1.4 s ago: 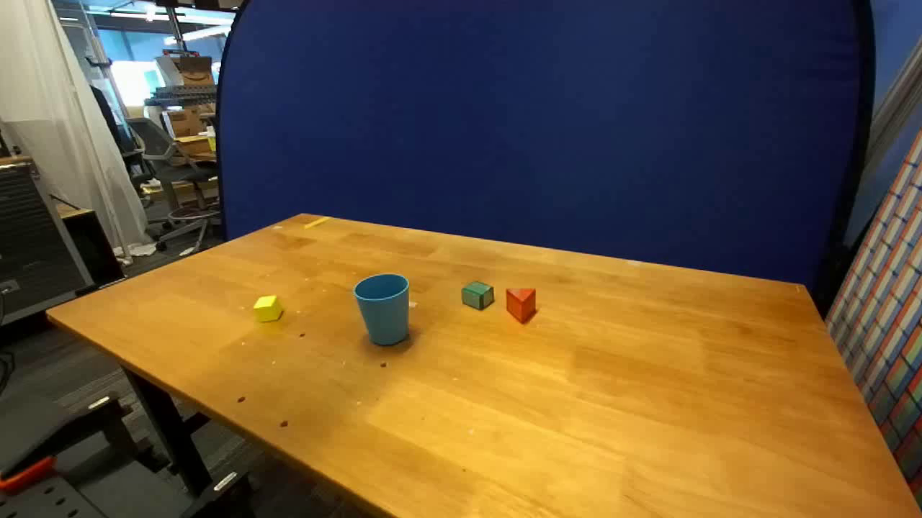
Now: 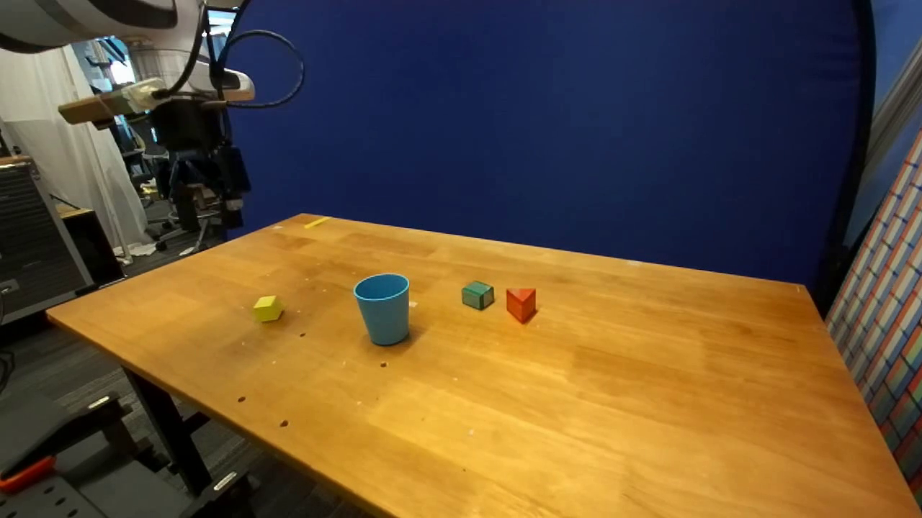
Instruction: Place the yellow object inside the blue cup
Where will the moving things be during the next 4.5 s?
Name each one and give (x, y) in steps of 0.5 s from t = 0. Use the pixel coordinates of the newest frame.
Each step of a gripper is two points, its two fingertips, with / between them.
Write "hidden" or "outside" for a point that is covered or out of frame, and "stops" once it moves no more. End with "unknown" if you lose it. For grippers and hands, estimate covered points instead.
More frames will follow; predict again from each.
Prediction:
yellow block: (268, 308) (268, 308) (268, 308) (269, 308) (279, 309) (308, 286) (368, 220) (400, 234) (387, 269) (380, 288)
robot gripper: (190, 230)/(233, 226) (212, 271)/(257, 271) (221, 294)/(265, 297) (239, 300)/(282, 301) (265, 303)/(291, 306) (301, 280)/(318, 284) (361, 214)/(376, 220) (393, 227)/(407, 234) (381, 259)/(394, 267) (375, 276)/(388, 285)

